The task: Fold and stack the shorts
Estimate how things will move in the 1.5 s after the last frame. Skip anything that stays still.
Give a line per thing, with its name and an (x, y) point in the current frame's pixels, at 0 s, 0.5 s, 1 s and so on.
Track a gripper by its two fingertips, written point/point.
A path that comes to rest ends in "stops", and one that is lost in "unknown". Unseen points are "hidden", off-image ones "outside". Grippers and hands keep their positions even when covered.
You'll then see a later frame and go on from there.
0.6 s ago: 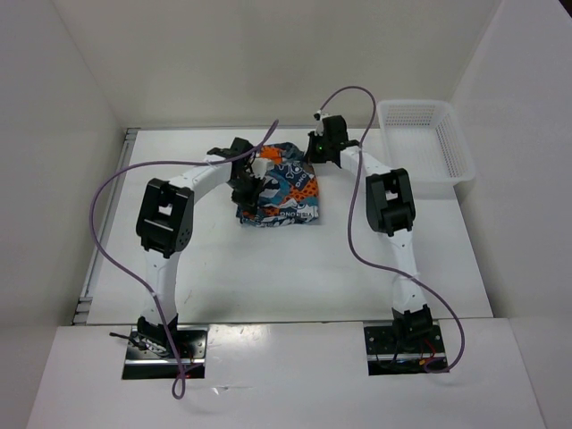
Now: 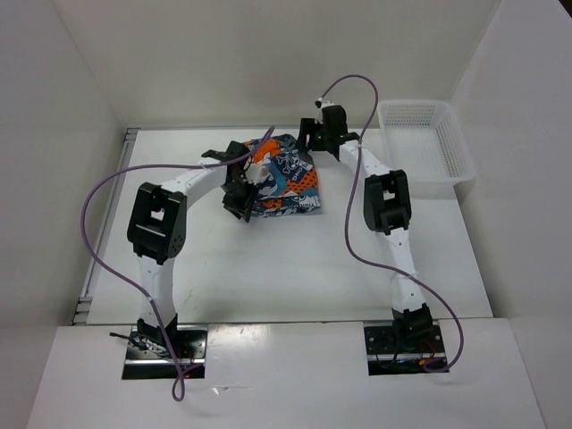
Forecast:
robot's left gripper: (242, 219)/(249, 221) (218, 187)/(233, 191) (146, 187)/(171, 185) (142, 188)/(169, 186)
robot's right gripper: (295, 145)/(312, 145) (310, 122)/(335, 116) (371, 173)/(399, 163) (384, 176)/(416, 170)

